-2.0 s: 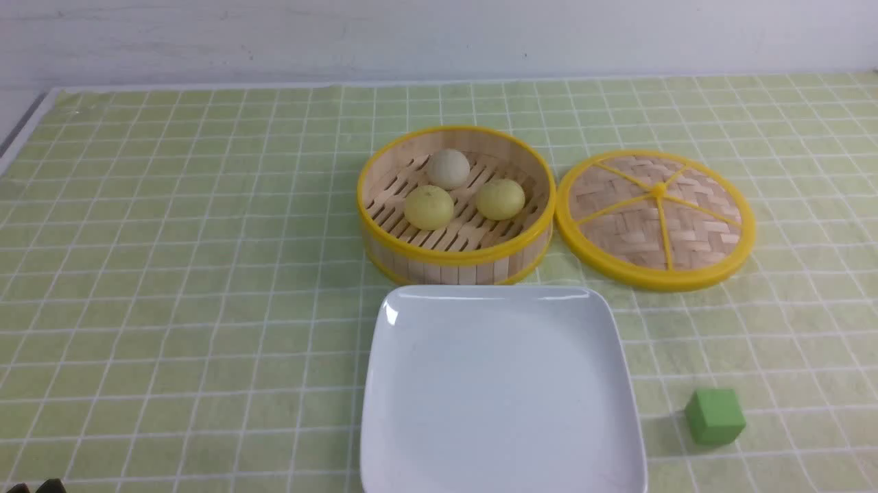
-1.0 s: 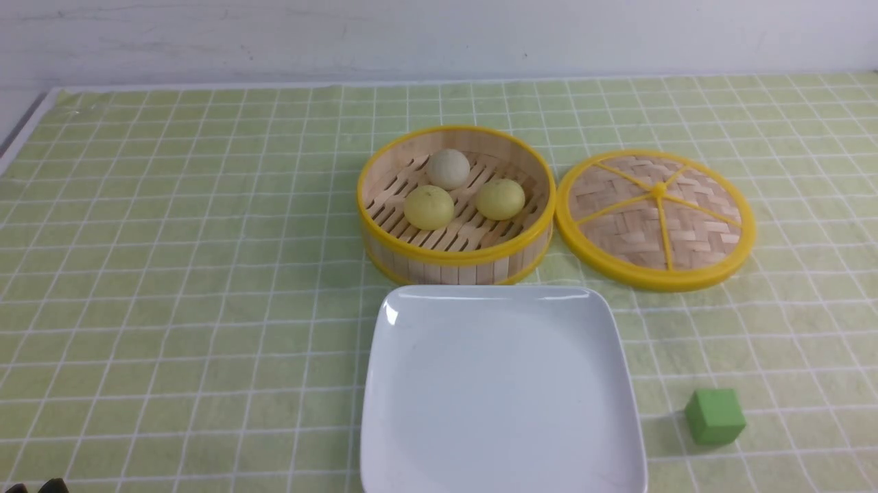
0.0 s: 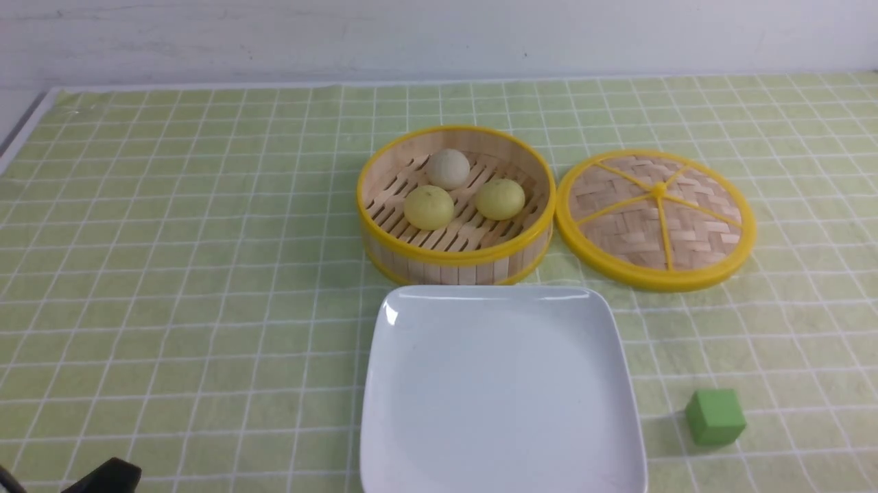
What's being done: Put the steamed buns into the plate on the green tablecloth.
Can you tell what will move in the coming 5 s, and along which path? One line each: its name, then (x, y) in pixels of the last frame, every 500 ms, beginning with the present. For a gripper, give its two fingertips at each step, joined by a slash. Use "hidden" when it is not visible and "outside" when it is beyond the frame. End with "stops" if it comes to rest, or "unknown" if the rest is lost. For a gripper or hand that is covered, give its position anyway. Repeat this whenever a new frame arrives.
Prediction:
yellow steamed bun: (499, 199) (499, 199) (499, 199) (499, 199) (501, 199) (543, 265) (554, 341) (556, 374) stops
yellow steamed bun: (428, 207) (428, 207) (428, 207) (428, 207) (428, 207) (428, 207) (428, 207) (428, 207) (428, 207) (421, 207) (411, 190)
robot's left gripper: outside/(122, 473) (95, 434)/(95, 434) (163, 472)/(164, 471) (164, 457)/(167, 456) (162, 454)/(168, 452) (160, 454)/(167, 452) (156, 447)/(166, 444) (159, 355)/(174, 350) (344, 231)/(374, 224) (422, 193)/(461, 194) (413, 214)/(423, 215)
robot's right gripper: outside outside (687, 300)/(690, 301) (510, 174)/(535, 171) (485, 167)/(512, 161) (506, 157)/(508, 156) (524, 332)/(538, 328) (654, 256)/(697, 242) outside outside (876, 452)/(877, 451)

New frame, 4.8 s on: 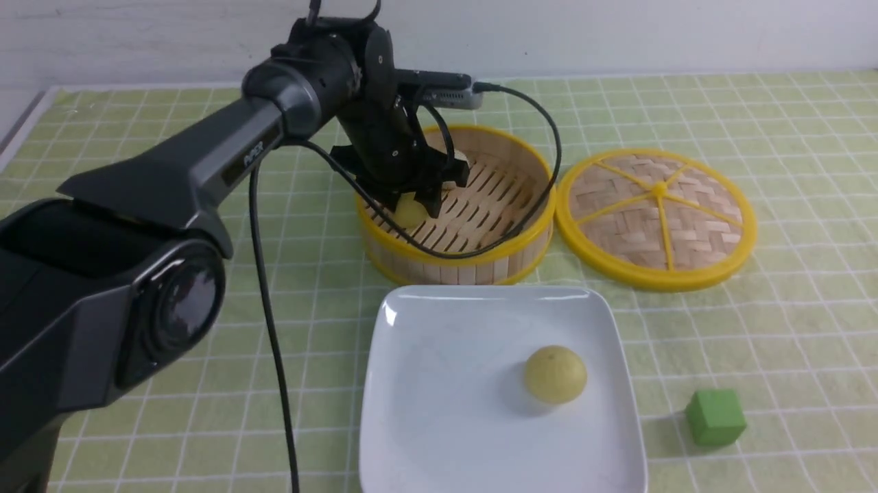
yellow steamed bun: (410, 208) (413, 163) (439, 260) (465, 357) stops
white steamed bun: (447, 168) (447, 168) hidden hidden (447, 168) (447, 168) (447, 171) (443, 173) (443, 265) (443, 358) (446, 438)
robot's left gripper: (402, 205)/(439, 211) (408, 160)/(410, 161) (440, 324)/(450, 326) (426, 300)/(490, 308) (425, 179)/(427, 178) (413, 160)/(452, 151) (414, 176)/(451, 171) (430, 182)/(433, 182) (410, 33)/(413, 33) (389, 424)/(393, 426) (435, 427)/(456, 434)
robot's right gripper: (876, 452)/(877, 452) (876, 453)/outside (874, 454)/outside (873, 455)/outside (858, 432)/(867, 428) (847, 407)/(859, 401) (844, 402)/(857, 396) (843, 401)/(857, 395) (843, 403)/(859, 396) (845, 411)/(862, 403) (873, 447)/outside

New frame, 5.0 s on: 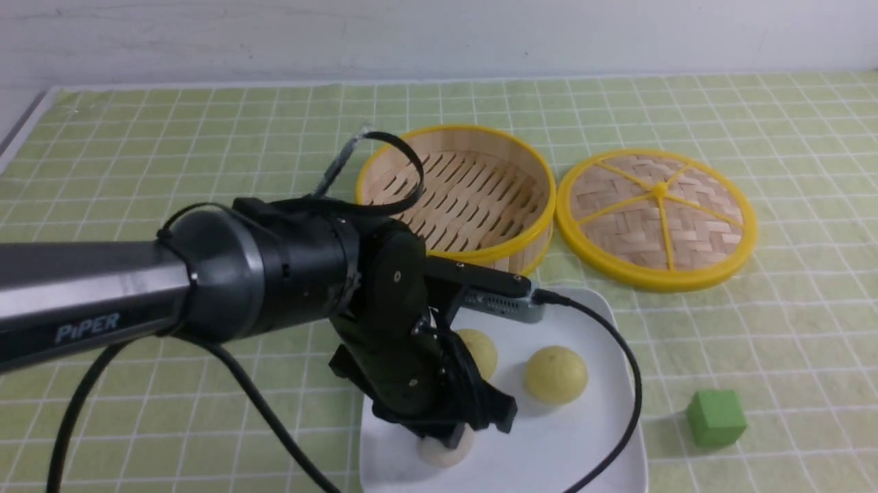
white steamed bun: (446, 438) (436, 431) (428, 426) stops
robot's left gripper: (435, 427)/(456, 434) (380, 373)/(440, 398) (396, 373)/(401, 375) (398, 373)/(398, 373) (394, 369)/(395, 369) (378, 336)/(380, 337) (239, 247)/(242, 248) (165, 332)/(169, 332) (235, 403)/(240, 404) (135, 406)/(143, 408) outside
robot's right gripper: (873, 447)/outside outside outside outside outside outside outside stops

